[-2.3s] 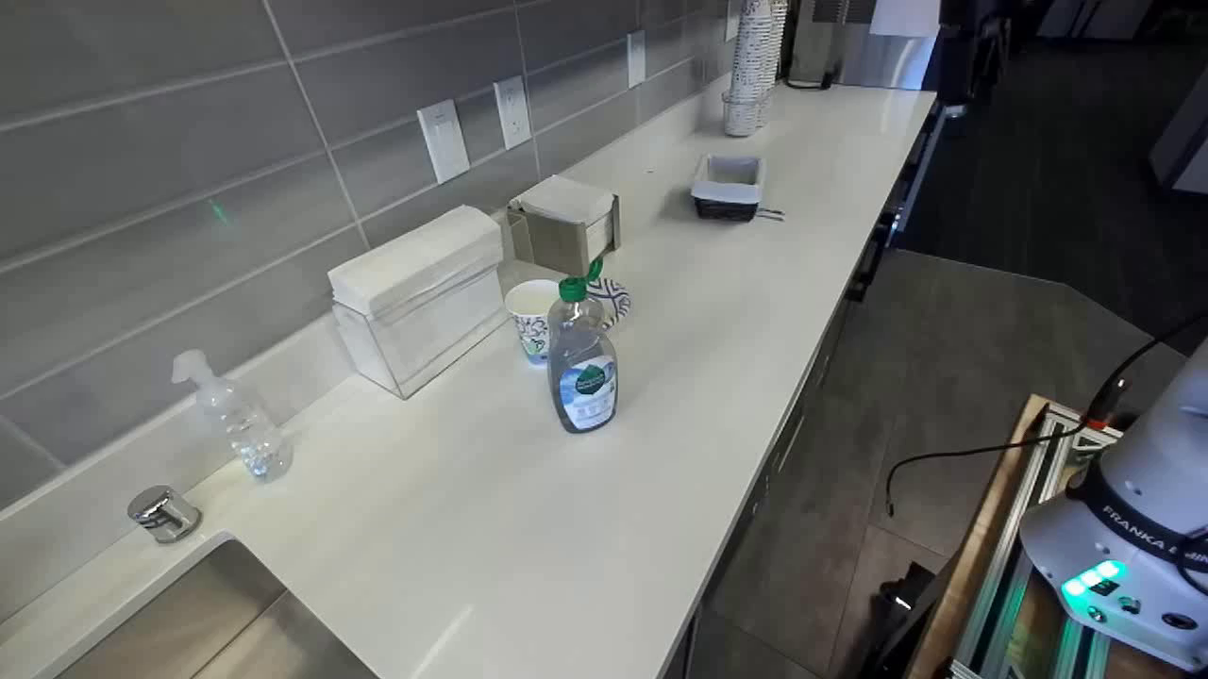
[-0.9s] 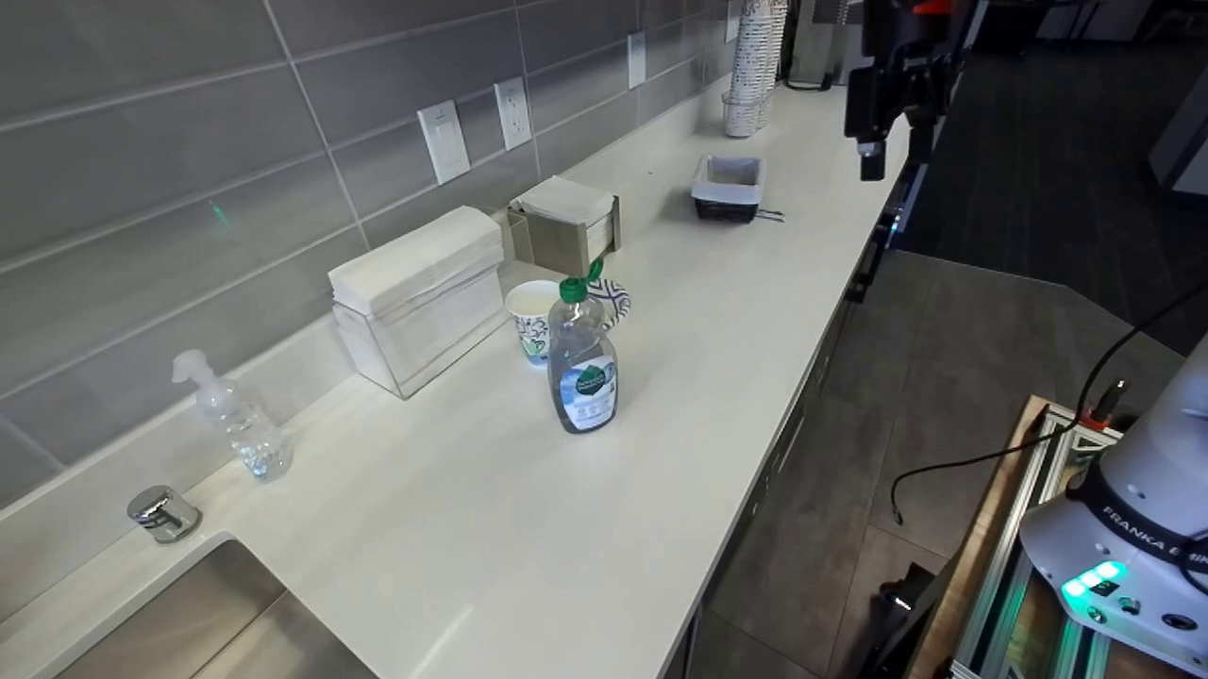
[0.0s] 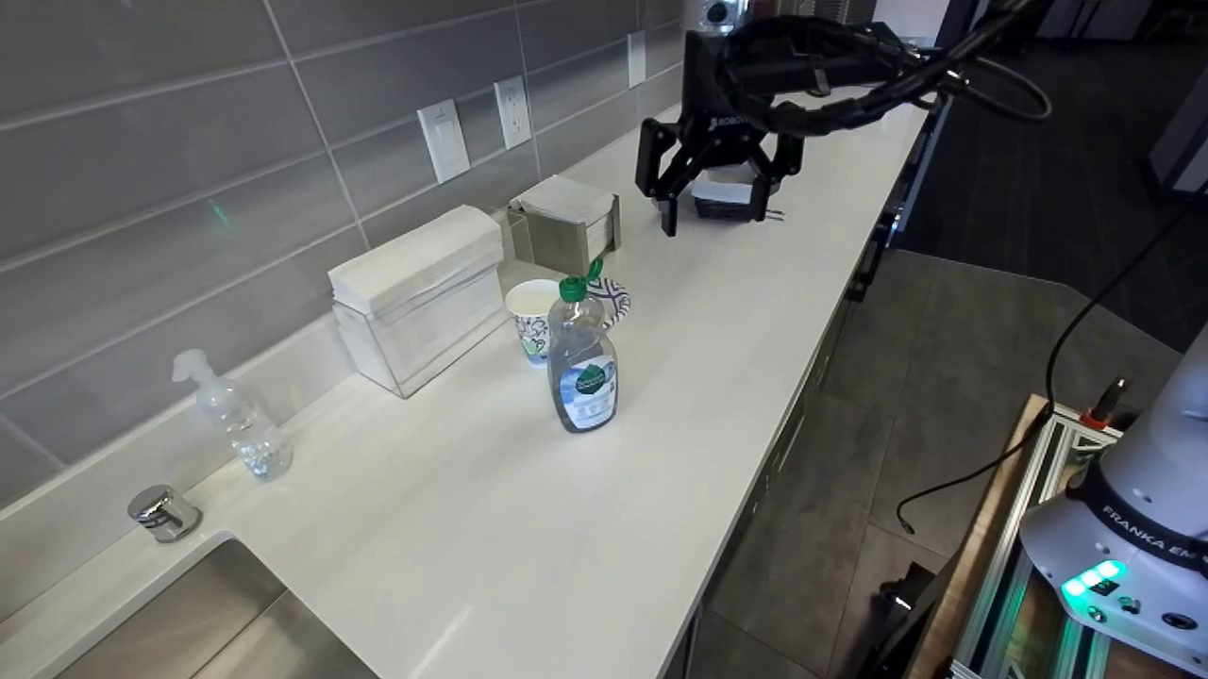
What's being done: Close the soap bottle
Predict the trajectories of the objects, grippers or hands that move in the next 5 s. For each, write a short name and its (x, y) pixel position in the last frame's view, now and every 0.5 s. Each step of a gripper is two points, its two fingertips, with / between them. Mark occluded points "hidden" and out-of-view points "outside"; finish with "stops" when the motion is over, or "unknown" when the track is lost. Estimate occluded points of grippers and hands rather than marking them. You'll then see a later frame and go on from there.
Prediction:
gripper: (753, 216)/(673, 231) (735, 211)/(658, 233) (711, 239)/(633, 260) (662, 234)/(584, 258) (630, 253)/(553, 279) (612, 256)/(549, 279) (591, 268)/(561, 279) (596, 265)/(546, 284) (590, 262)/(547, 279) (582, 265)/(555, 277) (578, 260)/(547, 273)

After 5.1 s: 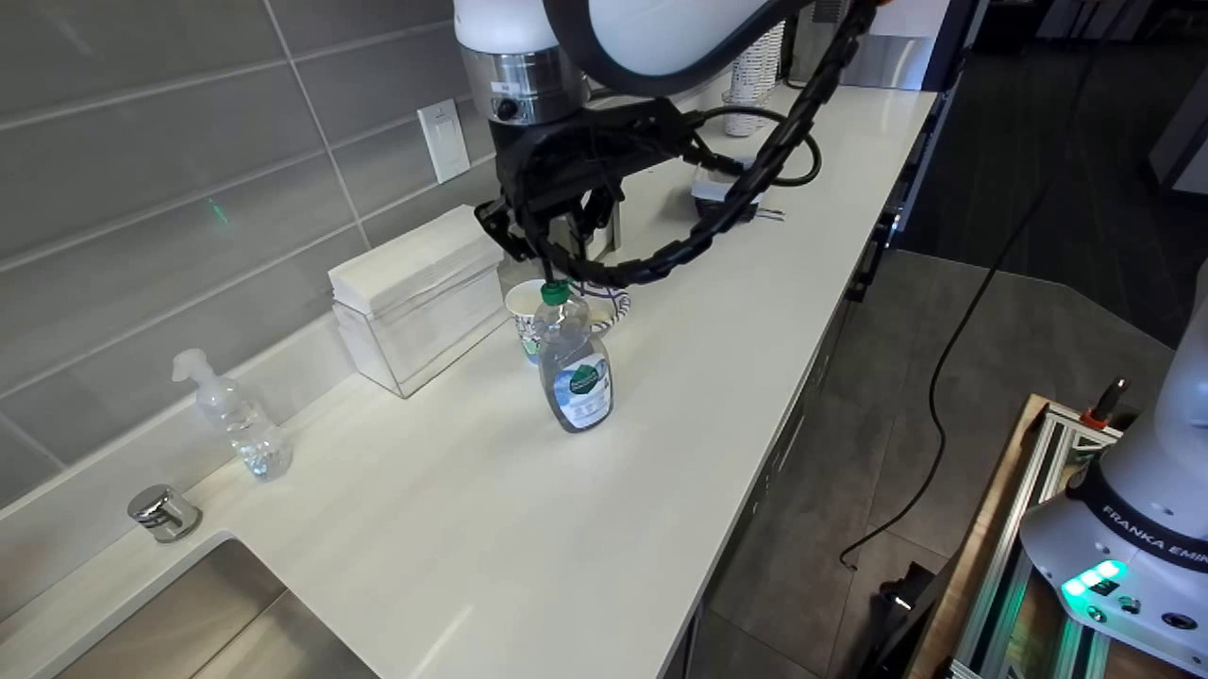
gripper: (578, 260)/(548, 273) (592, 252)/(537, 280) (624, 238)/(557, 281) (639, 238)/(573, 282) (626, 248)/(558, 290) (621, 249)/(553, 290) (621, 252)/(555, 291) (604, 257)/(559, 283) (598, 249)/(550, 276) (605, 243)/(535, 282) (609, 243)/(540, 281)

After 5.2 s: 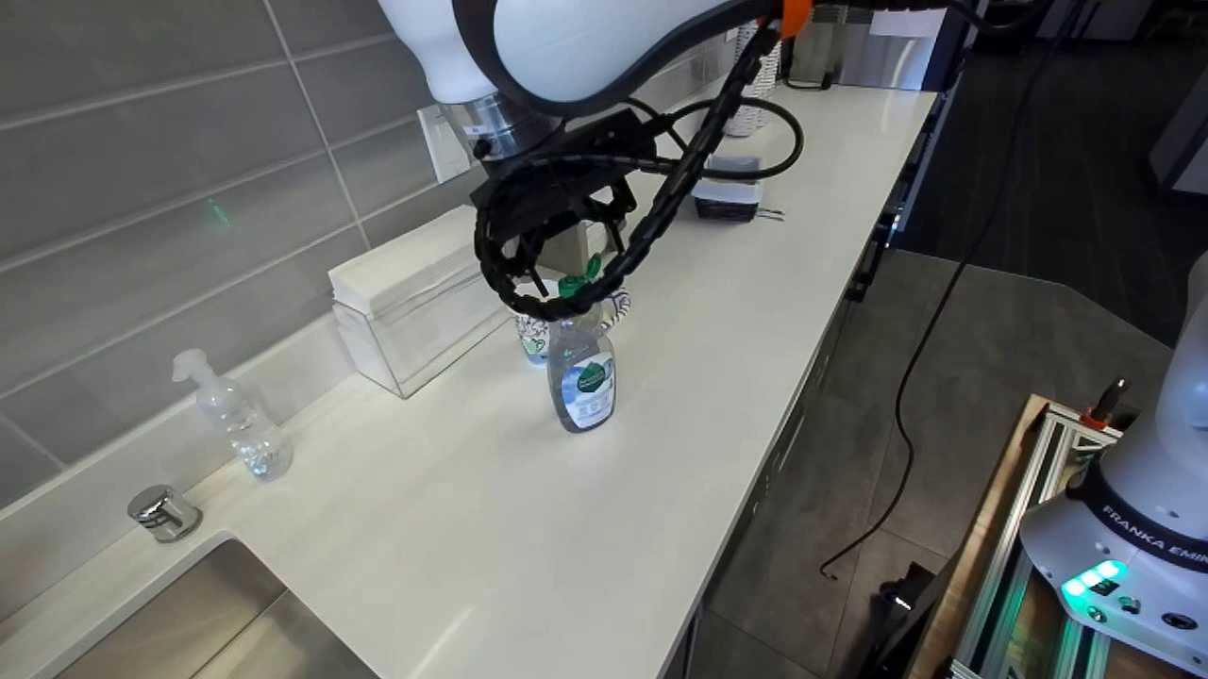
gripper: (615, 246)/(546, 286) (618, 254)/(552, 294) (613, 263)/(561, 294) (605, 269)/(569, 291) (601, 272)/(570, 291) (605, 238)/(534, 276) (563, 238)/(517, 250) (552, 259)/(552, 259) (571, 267)/(570, 267) (577, 270)/(576, 270) (580, 274)/(580, 274)

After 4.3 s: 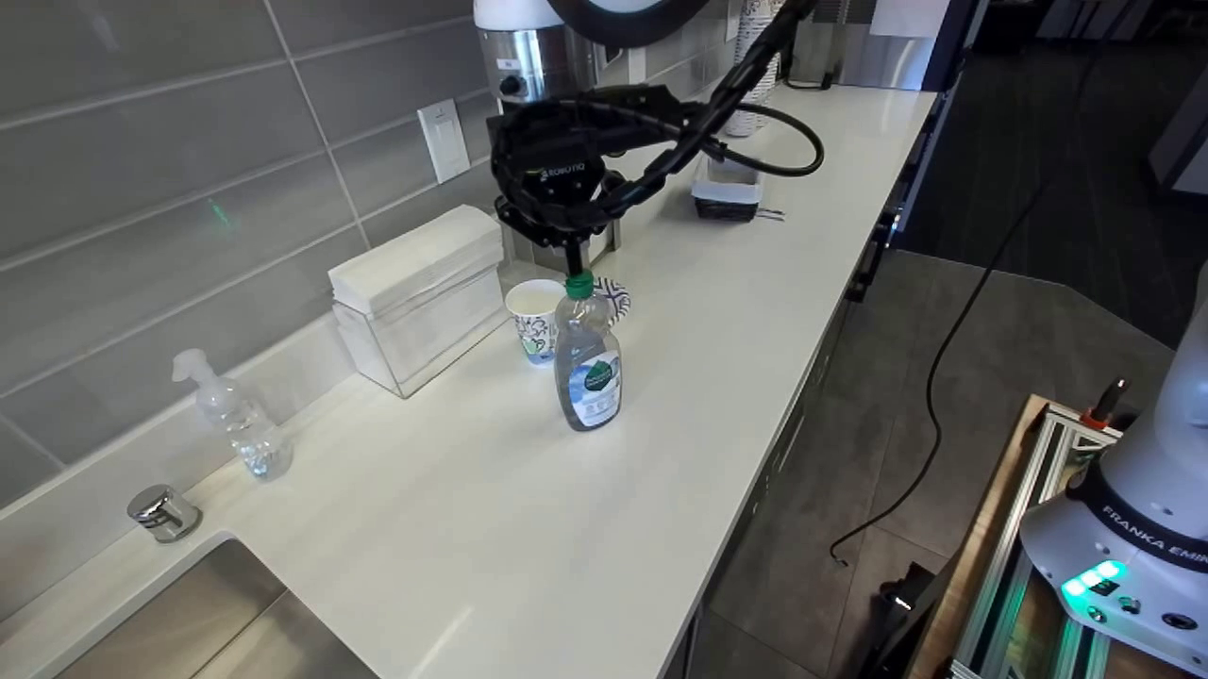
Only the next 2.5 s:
gripper: (575, 268)/(574, 268) (580, 273)/(579, 274) (581, 274)/(580, 274) (588, 256)/(567, 263) (641, 191)/(579, 224) (682, 94)/(623, 138)

